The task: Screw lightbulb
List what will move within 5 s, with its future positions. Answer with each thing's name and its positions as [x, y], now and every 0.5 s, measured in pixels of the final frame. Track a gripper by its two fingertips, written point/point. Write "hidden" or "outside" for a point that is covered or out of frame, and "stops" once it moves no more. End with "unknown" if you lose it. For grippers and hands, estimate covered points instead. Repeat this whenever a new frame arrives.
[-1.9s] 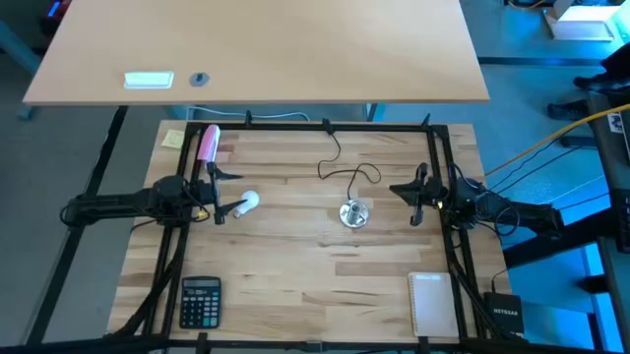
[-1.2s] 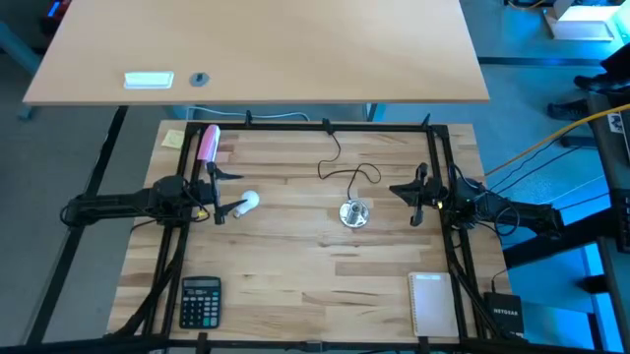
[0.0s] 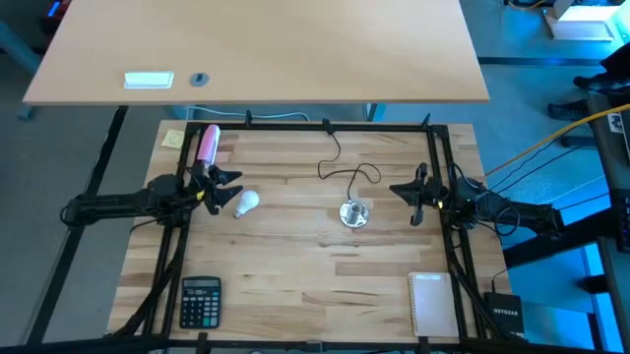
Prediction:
white light bulb: [247, 203] [247, 203] [247, 203] [247, 203] [247, 203] [248, 203] [258, 194] [275, 181] [291, 167] [319, 161] [336, 170]
robot's left gripper: [243, 175]/[244, 188] [243, 174]/[245, 188] [242, 170]/[248, 184] [233, 196]/[245, 208] [237, 201]/[248, 214] [242, 203]/[253, 215] [245, 202]/[251, 208] [255, 198]/[260, 204] [294, 168]/[297, 177] [326, 165]/[327, 174] [339, 173]/[341, 183]
robot's right gripper: [390, 188]/[390, 188] [390, 189]/[390, 189] [393, 177]/[393, 177] [392, 179]/[392, 179] [392, 179]/[392, 179] [392, 181]/[392, 181] [392, 181]/[392, 181] [391, 182]/[391, 182] [389, 186]/[389, 186] [386, 184]/[386, 184] [363, 192]/[363, 185]

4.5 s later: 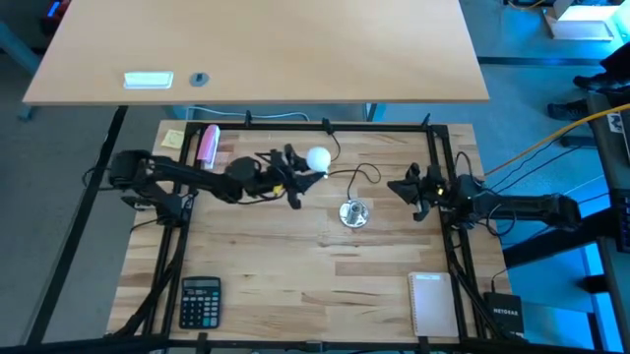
white light bulb: [319, 161] [336, 170] [351, 182] [358, 185] [358, 185] [357, 184] [357, 184] [352, 187] [347, 192] stops
robot's left gripper: [326, 165]/[327, 174] [339, 173]/[341, 183] [353, 187]/[355, 196] [358, 190]/[359, 199] [358, 190]/[359, 199] [357, 190]/[359, 199] [350, 193]/[353, 207] [330, 174]/[334, 191] [345, 180]/[346, 198] stops
robot's right gripper: [386, 184]/[386, 184] [363, 192]/[363, 185] [350, 202]/[349, 195] [349, 202]/[348, 194] [349, 199]/[348, 192] [349, 197]/[348, 192] [348, 196]/[348, 191] [345, 201]/[345, 196] [344, 205]/[344, 200] stops

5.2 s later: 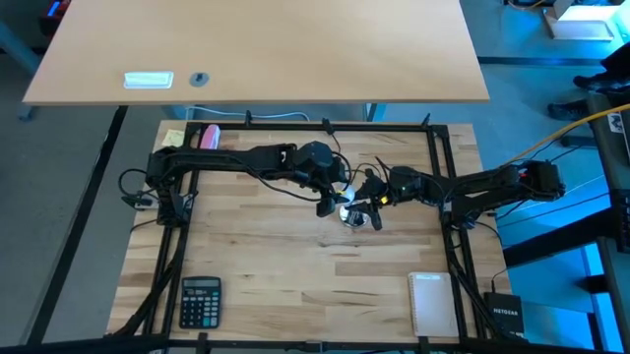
white light bulb: [345, 196] [345, 196] [345, 197] [345, 197] [345, 197] [345, 197] [345, 197] [344, 195] [340, 192] [333, 191] [331, 195]
robot's left gripper: [348, 181]/[349, 198] [344, 162]/[346, 181] [341, 154]/[345, 176] [339, 161]/[342, 189] [340, 179]/[345, 201] [341, 187]/[347, 207] [345, 185]/[349, 206] [345, 187]/[348, 202] [338, 185]/[341, 201] [334, 183]/[337, 200] [332, 187]/[335, 203]
robot's right gripper: [345, 207]/[345, 202] [346, 208]/[345, 202] [346, 208]/[345, 202] [346, 208]/[345, 203] [346, 208]/[345, 202] [346, 208]/[345, 202] [346, 208]/[345, 202] [346, 209]/[345, 202] [369, 218]/[368, 205] [368, 213]/[370, 201] [359, 215]/[359, 204]

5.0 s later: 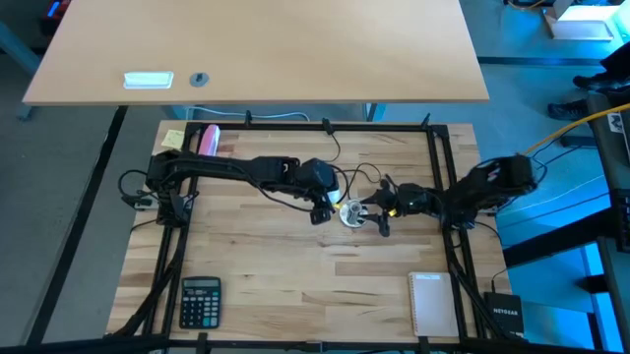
white light bulb: [331, 195] [329, 194] [327, 193] [327, 193] [327, 193] [332, 192] [339, 191] [339, 196] [340, 209] [339, 220] [336, 218]
silver lamp socket with black cord: [354, 213] [352, 212] [353, 211] [354, 210] [354, 210] [351, 210] [348, 211] [345, 215] [344, 227] [342, 238] [339, 234]
robot's left gripper: [332, 187]/[335, 203] [331, 186]/[334, 202] [328, 184]/[331, 201] [326, 185]/[329, 202] [327, 184]/[330, 201] [334, 184]/[339, 201] [338, 186]/[345, 199] [337, 191]/[344, 205] [341, 205]/[343, 221] [346, 214]/[343, 230] [337, 206]/[338, 222]
robot's right gripper: [359, 215]/[359, 204] [342, 213]/[343, 202] [341, 210]/[342, 200] [357, 216]/[358, 202] [351, 214]/[352, 202] [347, 212]/[348, 203] [343, 211]/[345, 202] [342, 215]/[342, 205] [341, 232]/[339, 223] [343, 245]/[339, 236] [333, 227]/[333, 217]

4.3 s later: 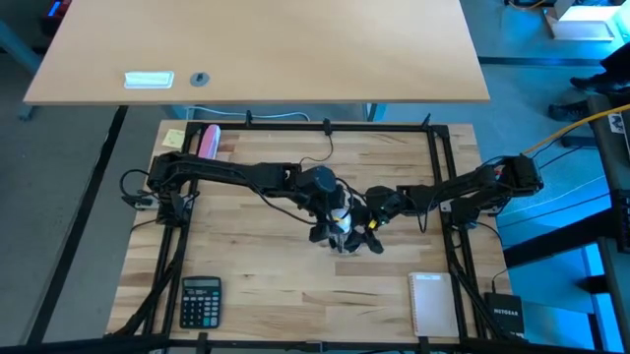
silver lamp socket with black cord: [344, 239] [340, 235] [337, 232] [334, 228] [333, 228] [333, 229] [333, 229] [330, 227] [326, 224] stops
robot's left gripper: [344, 212]/[343, 228] [341, 208]/[341, 224] [331, 207]/[332, 223] [331, 209]/[332, 224] [332, 209]/[334, 224] [332, 209]/[334, 224] [332, 209]/[333, 224] [329, 210]/[332, 226] [322, 204]/[330, 217] stops
robot's right gripper: [343, 244]/[339, 235] [338, 232]/[337, 222] [327, 228]/[327, 218] [330, 230]/[330, 211] [335, 228]/[335, 211] [329, 236]/[328, 221] [326, 230]/[326, 219] [325, 228]/[326, 219] [322, 224]/[324, 215] stops

